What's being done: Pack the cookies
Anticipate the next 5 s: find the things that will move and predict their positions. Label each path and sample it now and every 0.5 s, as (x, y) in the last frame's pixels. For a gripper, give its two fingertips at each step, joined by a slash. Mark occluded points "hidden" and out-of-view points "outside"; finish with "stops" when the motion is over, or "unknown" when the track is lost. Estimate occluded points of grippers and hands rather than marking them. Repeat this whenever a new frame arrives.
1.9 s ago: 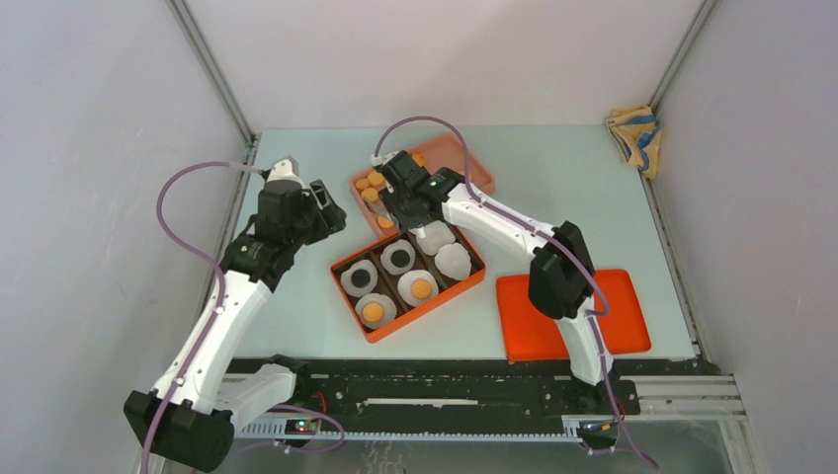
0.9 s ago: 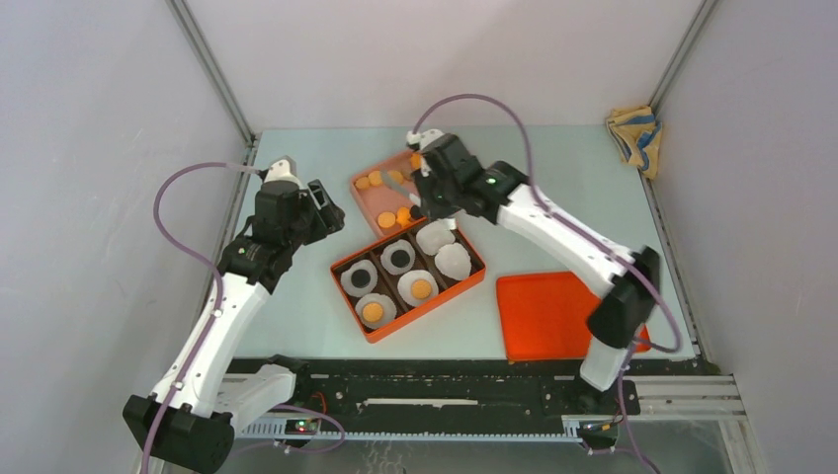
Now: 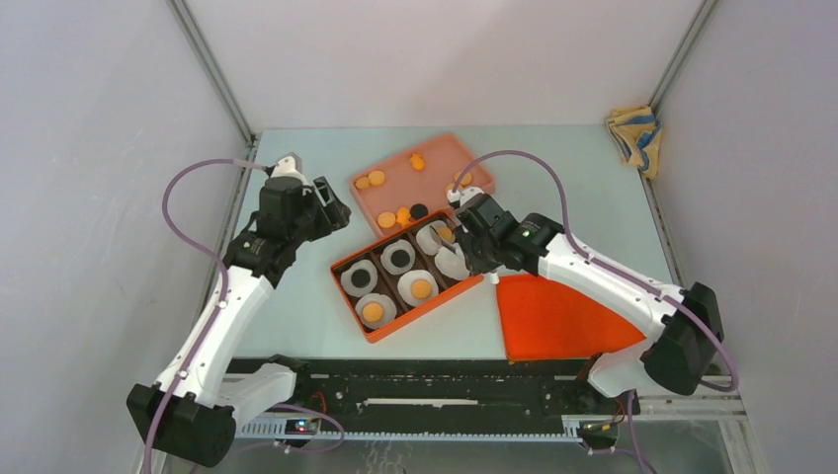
metal tongs: (462, 254) (454, 253) (461, 205) (467, 194) (470, 189) (470, 185) (475, 197) (473, 261) (476, 272) (486, 257) (521, 170)
round tan cookie: (463, 177) (463, 177) (463, 177) (463, 177) (463, 176) (461, 167) (460, 176) (453, 240) (455, 253) (453, 263) (453, 263)
right gripper: (469, 270)/(482, 262) (462, 267)/(475, 259) (470, 232)/(486, 224) (472, 214)/(488, 209) (472, 204)/(488, 200) (473, 203)/(489, 199) (482, 220)/(497, 215) (482, 281)/(496, 273) (486, 292)/(501, 284) (492, 279)/(507, 271) (518, 196)/(534, 193)

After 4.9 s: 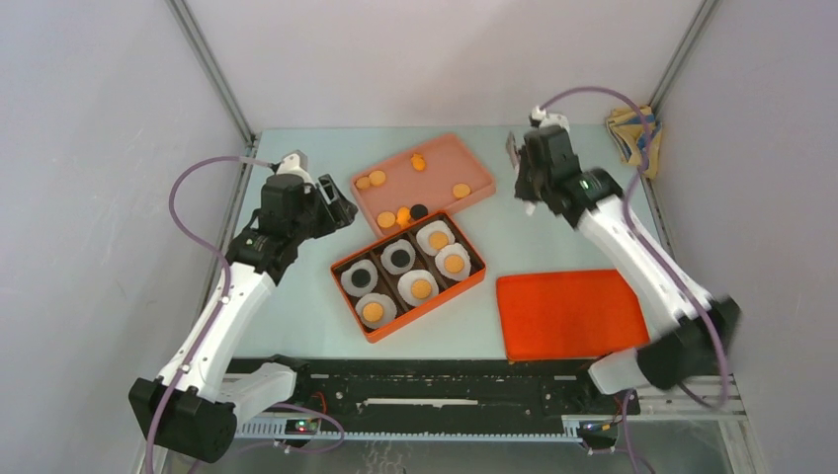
orange lid: (572, 314) (572, 314) (572, 314) (572, 314) (572, 314) (561, 303) (521, 266) (485, 245) (496, 250) (486, 250) (479, 234)
metal tongs: (521, 170) (522, 166) (545, 187) stops
left gripper: (356, 210)/(350, 224) (358, 208)/(352, 222) (363, 209)/(357, 222) (366, 208)/(359, 222) (366, 209)/(359, 223) (369, 210)/(362, 224) (402, 211)/(393, 222) (419, 215)/(410, 229) (430, 210)/(419, 227) (447, 234)/(435, 239) (441, 228)/(427, 232)
right gripper: (519, 198)/(534, 195) (515, 183)/(532, 182) (523, 203)/(552, 204) (505, 227)/(532, 227) (497, 306)/(510, 305) (494, 305)/(505, 303) (473, 285)/(484, 281) (450, 275)/(461, 272) (444, 279)/(454, 275) (406, 295)/(415, 285) (373, 303)/(381, 290)

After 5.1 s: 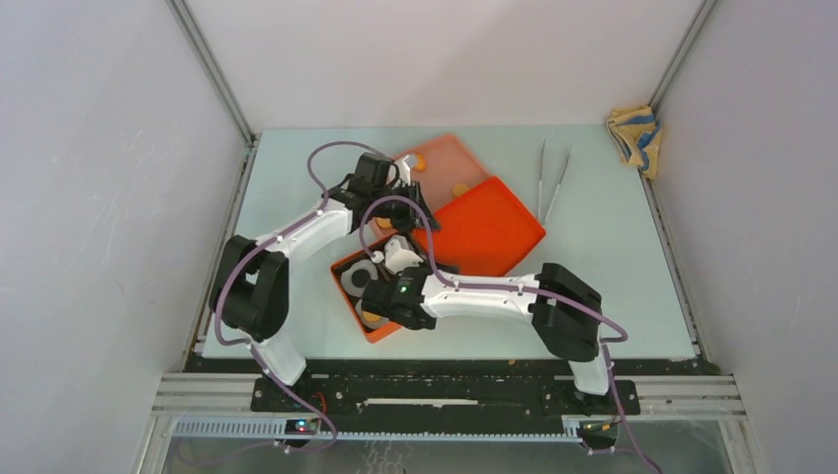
orange lid: (478, 232) (498, 207) (486, 167) (428, 209) (407, 252) (402, 264) (410, 258) (430, 205) (440, 192) (465, 196) (459, 205)
left gripper: (440, 227)/(426, 230) (422, 194)/(404, 207) (357, 185)/(348, 207) (343, 217)/(338, 236) (342, 245)/(337, 256) (349, 254)/(342, 263) (355, 282)/(348, 292) (360, 298)/(352, 313) (383, 286)/(376, 299) (390, 260)/(382, 274) (378, 239)/(371, 255)
right gripper: (368, 304)/(376, 291) (410, 268)/(417, 260) (493, 190)/(499, 194) (470, 200)/(474, 205) (454, 219)/(458, 223) (450, 231)/(454, 235) (456, 226)/(460, 231) (477, 178)/(481, 183) (490, 172)/(493, 177) (509, 182)/(513, 187) (506, 189)/(509, 194)

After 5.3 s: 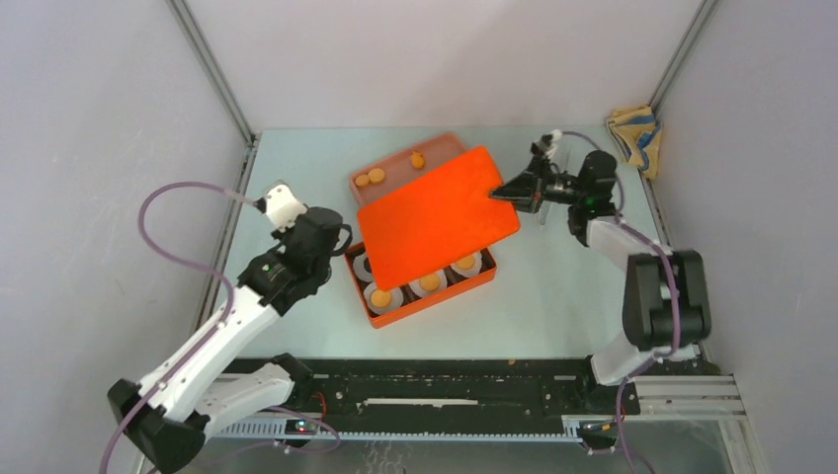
orange lid: (439, 217) (426, 243) (406, 251) (433, 242) (438, 251) (445, 258) (450, 260) (450, 261) (445, 263) (434, 257) (422, 250)
orange box with paper cups: (420, 268) (420, 268) (420, 268) (434, 267) (439, 267) (444, 268) (448, 270) (448, 269) (444, 268) (433, 271) (423, 274)
left gripper: (348, 233)/(340, 251) (361, 243)/(352, 261) (365, 246)/(356, 264) (376, 251)/(366, 268) (391, 257)/(382, 274) (407, 260)/(398, 277) (420, 259)/(411, 276) (424, 259)/(414, 275) (407, 266)/(397, 282) (394, 272)/(385, 289) (391, 271)/(382, 288)
right gripper: (488, 194)/(492, 198) (470, 208)/(474, 212) (449, 217)/(453, 221) (479, 217)/(482, 223) (486, 228)/(489, 234) (492, 236)/(495, 241) (499, 235)/(507, 245) (516, 231)/(524, 240) (519, 243)/(523, 248) (503, 256)/(507, 262) (492, 260)/(495, 265)

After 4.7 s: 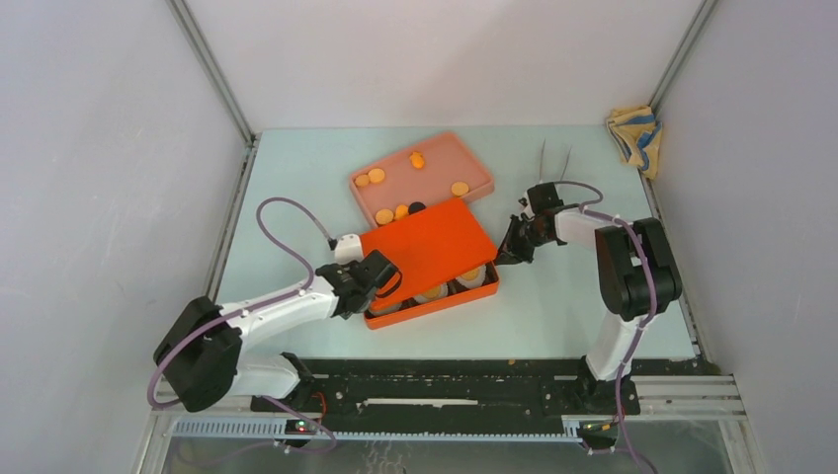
orange lid: (427, 251) (418, 248) (413, 246) (410, 246) (409, 246) (407, 247) (401, 252) (395, 254) (400, 262) (404, 270) (415, 270)
left gripper: (397, 272)/(388, 289) (382, 269)/(373, 286) (353, 265)/(347, 279) (361, 267)/(355, 281) (363, 268)/(357, 282) (364, 269)/(357, 282) (361, 272)/(355, 284) (360, 273)/(354, 284) (351, 275)/(345, 286) (341, 277)/(337, 288) (345, 284)/(340, 294)
right gripper: (495, 258)/(499, 263) (491, 254)/(495, 260) (496, 219)/(503, 228) (469, 217)/(475, 227) (458, 211)/(462, 219) (460, 201)/(467, 210) (442, 211)/(455, 219) (435, 208)/(448, 217) (444, 219)/(457, 226) (454, 230)/(466, 235) (463, 230)/(475, 236)

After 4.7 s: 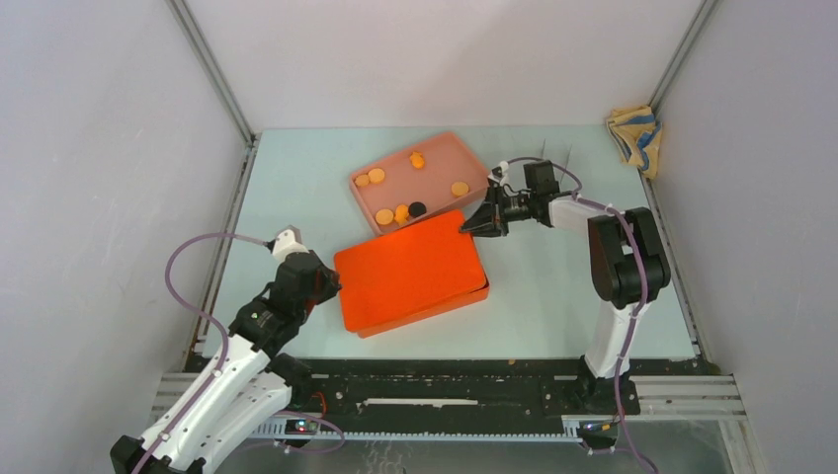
orange lid: (411, 271) (418, 269) (423, 269) (426, 270) (429, 271) (431, 274) (436, 275) (437, 276) stops
orange box with paper cups: (415, 280) (422, 280) (426, 280) (429, 281) (431, 282) (435, 285) (440, 285) stops
left gripper: (342, 279)/(338, 289) (347, 288)/(343, 298) (352, 292)/(347, 302) (355, 289)/(351, 300) (356, 287)/(352, 298) (358, 286)/(354, 296) (366, 282)/(361, 292) (383, 274)/(376, 281) (396, 277)/(389, 284) (385, 271)/(379, 277) (350, 283)/(346, 293)
right gripper: (460, 230)/(471, 236) (467, 230)/(479, 236) (472, 231)/(484, 237) (477, 233)/(488, 239) (480, 235)/(490, 241) (484, 240)/(495, 245) (488, 241)/(500, 246) (491, 243)/(503, 249) (505, 237)/(516, 246) (528, 244)/(534, 247) (517, 262)/(522, 264)

